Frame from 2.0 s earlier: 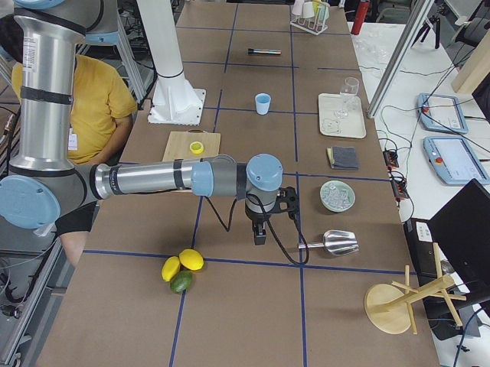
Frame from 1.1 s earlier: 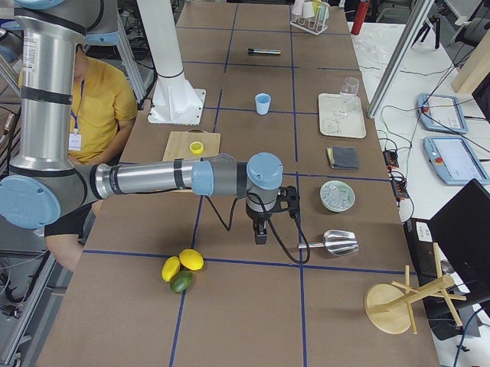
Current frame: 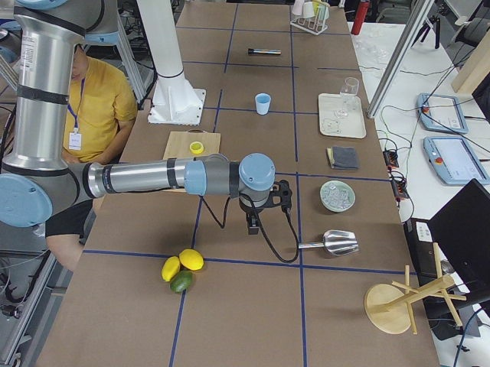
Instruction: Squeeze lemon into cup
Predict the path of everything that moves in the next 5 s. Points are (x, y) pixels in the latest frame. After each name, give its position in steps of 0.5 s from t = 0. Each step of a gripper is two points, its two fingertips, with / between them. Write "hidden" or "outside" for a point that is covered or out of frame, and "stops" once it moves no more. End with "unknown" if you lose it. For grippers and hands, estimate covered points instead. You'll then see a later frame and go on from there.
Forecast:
robot's right gripper: (249, 200)/(251, 226) (235, 163)/(235, 186) (221, 141)/(220, 160) (208, 132)/(205, 149) (199, 131)/(197, 148) (197, 130)/(193, 146) (196, 136)/(193, 152) (196, 138)/(193, 153) (199, 138)/(195, 151) stops

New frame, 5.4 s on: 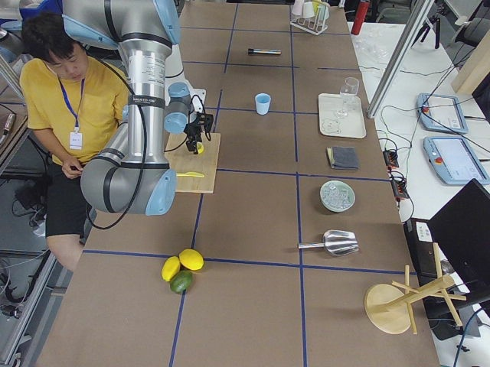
yellow lemon slice: (198, 147) (199, 145) (199, 143) (204, 137) (215, 125) (229, 114) (249, 101) (265, 91) (265, 92) (266, 93) hidden
robot's right gripper: (200, 142)/(196, 154) (200, 142)/(197, 152) (200, 141)/(198, 147) (200, 139)/(198, 145) (210, 126)/(208, 134) (234, 108)/(231, 115) (255, 94)/(252, 101) (266, 88)/(263, 95) (268, 90)/(265, 97) (267, 91)/(263, 99) (267, 90)/(261, 102)

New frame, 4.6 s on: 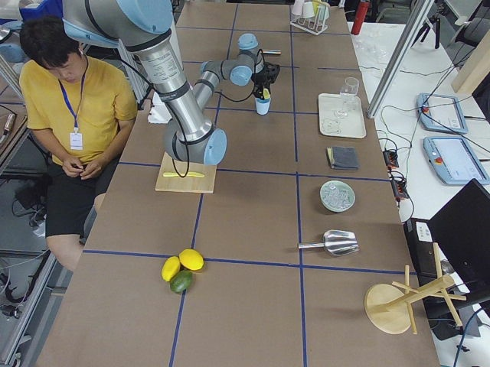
robot's left gripper: outside outside outside/(277, 0) (279, 20)/(275, 26) (277, 36)/(275, 43) (275, 41)/(274, 48) (274, 43)/(273, 51) (273, 45)/(272, 53) (271, 49)/(270, 56) (270, 52)/(269, 55) (272, 49)/(271, 51)
robot's right gripper: (267, 91)/(263, 100) (267, 89)/(261, 102) (268, 90)/(262, 104) (264, 110)/(258, 126) (256, 131)/(253, 147) stops

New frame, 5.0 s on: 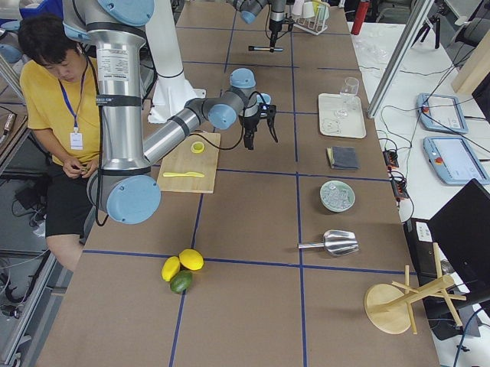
steel muddler with black tip: (266, 49) (268, 46) (270, 44) (273, 57) (276, 70) (273, 75) (271, 80) (268, 85) (266, 90) (265, 87) (264, 81)
robot's left gripper: (272, 49)/(271, 51) (277, 38)/(276, 39) (278, 43)/(275, 45) (282, 59)/(278, 61) (282, 65)/(279, 67) (280, 68)/(277, 70) (276, 74)/(273, 76) (272, 81)/(269, 84) (271, 83)/(268, 86) (271, 84)/(268, 87) (270, 78)/(268, 81)

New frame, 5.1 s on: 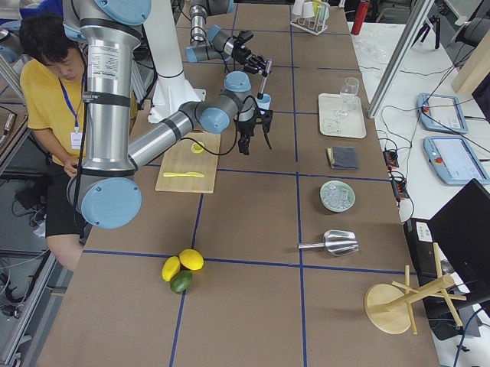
steel muddler with black tip: (264, 80) (265, 73) (265, 67) (265, 60) (261, 52) (257, 44) (258, 45) (259, 47) stops
robot's left gripper: (270, 74)/(267, 77) (271, 63)/(267, 66) (273, 68)/(269, 71) (273, 58)/(270, 60) (272, 48)/(271, 51) (264, 43)/(263, 45) (262, 46)/(261, 48) (265, 48)/(264, 50) (265, 47)/(265, 50) (267, 43)/(266, 50) (280, 21)/(277, 28)
robot's right gripper: (251, 137)/(247, 154) (249, 137)/(244, 154) (248, 139)/(243, 156) (248, 140)/(243, 157) (247, 141)/(242, 159) (247, 141)/(242, 159) (247, 141)/(242, 158) (247, 140)/(242, 157) (247, 139)/(242, 156) (246, 138)/(241, 155) (254, 153)/(249, 173)

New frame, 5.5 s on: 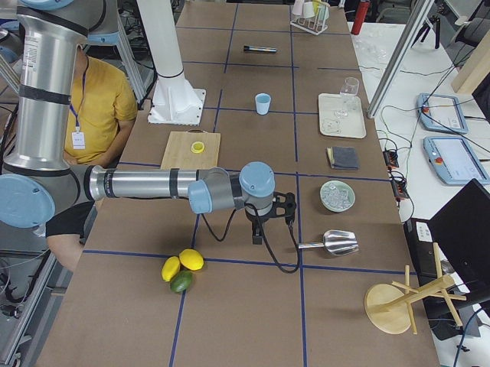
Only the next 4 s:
robot's left gripper: outside/(284, 3) outside outside outside outside outside stops
robot's right gripper: (259, 213)/(258, 239) (255, 231)/(254, 257) (255, 229)/(254, 255) (254, 235)/(254, 261) (251, 239)/(251, 265) (249, 240)/(250, 267) stops

